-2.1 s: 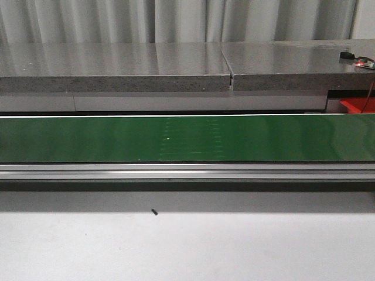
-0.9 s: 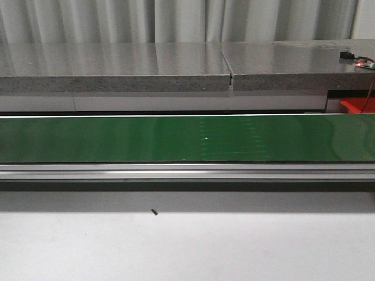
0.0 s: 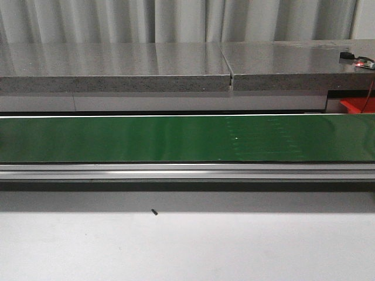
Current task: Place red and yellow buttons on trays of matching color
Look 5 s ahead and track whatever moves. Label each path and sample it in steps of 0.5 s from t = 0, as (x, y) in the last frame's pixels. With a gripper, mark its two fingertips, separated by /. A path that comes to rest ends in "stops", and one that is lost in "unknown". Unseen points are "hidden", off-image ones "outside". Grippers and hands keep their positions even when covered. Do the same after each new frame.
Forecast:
red mushroom button with black and blue base: hidden hidden (1, 131) (5, 123) (10, 115) (25, 115) (42, 114) (60, 114) (78, 114) (93, 114) (109, 114)

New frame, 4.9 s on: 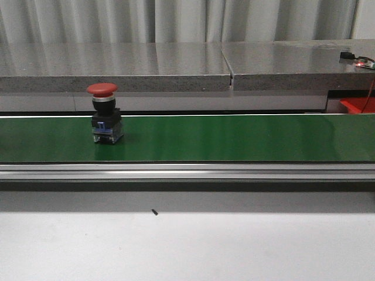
red mushroom button with black and blue base: (105, 114) (121, 114) (135, 114) (152, 114) (170, 114) (188, 113) (206, 113) (223, 113) (239, 113) (256, 113) (277, 99)
red mushroom button with yellow tab: hidden hidden hidden hidden hidden hidden (9, 113) (24, 113) (40, 113) (56, 113) (72, 112)
robot's right gripper: outside outside outside outside outside outside outside outside outside outside (292, 77)/(331, 79)

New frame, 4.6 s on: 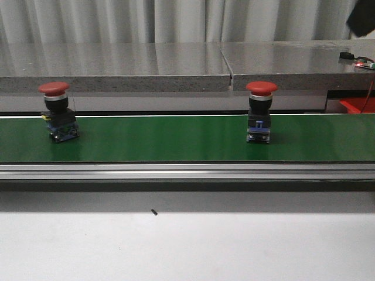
red mushroom button with black and blue base: (260, 113) (281, 95) (303, 77) (324, 60) hidden hidden hidden hidden hidden hidden hidden
red mushroom button with yellow tab: (59, 112) (75, 112) (92, 112) (108, 112) (124, 112) (141, 112) (158, 112) (173, 111) (190, 111) (205, 111) (221, 111)
robot's right gripper: (364, 22)/outside (283, 79)/(322, 81) (275, 100)/(297, 99) (305, 53)/(325, 54) outside outside outside outside (372, 83)/outside outside outside

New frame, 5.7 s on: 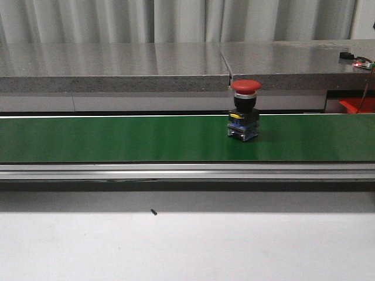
red mushroom button with yellow tab: (244, 111) (261, 111) (278, 110) (291, 112) (308, 85) (328, 41) hidden hidden hidden hidden hidden
robot's right gripper: outside (318, 64)/(359, 66) (276, 95)/(314, 95) (266, 101)/(302, 100) (274, 98)/(293, 98) outside outside outside outside outside outside

